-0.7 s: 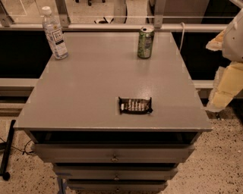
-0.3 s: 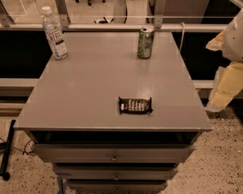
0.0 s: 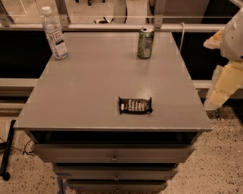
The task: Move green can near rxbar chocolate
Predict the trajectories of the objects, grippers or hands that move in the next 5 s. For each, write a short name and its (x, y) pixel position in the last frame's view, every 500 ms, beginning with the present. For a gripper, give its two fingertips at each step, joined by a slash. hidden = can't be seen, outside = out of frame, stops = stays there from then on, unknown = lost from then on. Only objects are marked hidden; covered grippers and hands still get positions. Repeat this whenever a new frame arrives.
green can: (146, 42) (146, 42) (146, 42) (146, 42) (146, 42) (146, 40) (149, 41) (154, 43) (158, 52) (160, 65) (160, 74)
robot gripper with yellow fingers: (208, 107)/(204, 45) (191, 85)/(196, 35) (174, 71)/(183, 31) (156, 61)/(167, 29) (139, 51)/(151, 28) (139, 44)/(147, 31) (142, 42)/(149, 32) (147, 44)/(153, 33) (151, 55)/(156, 43) (154, 69)/(159, 55) (154, 81)/(159, 64)

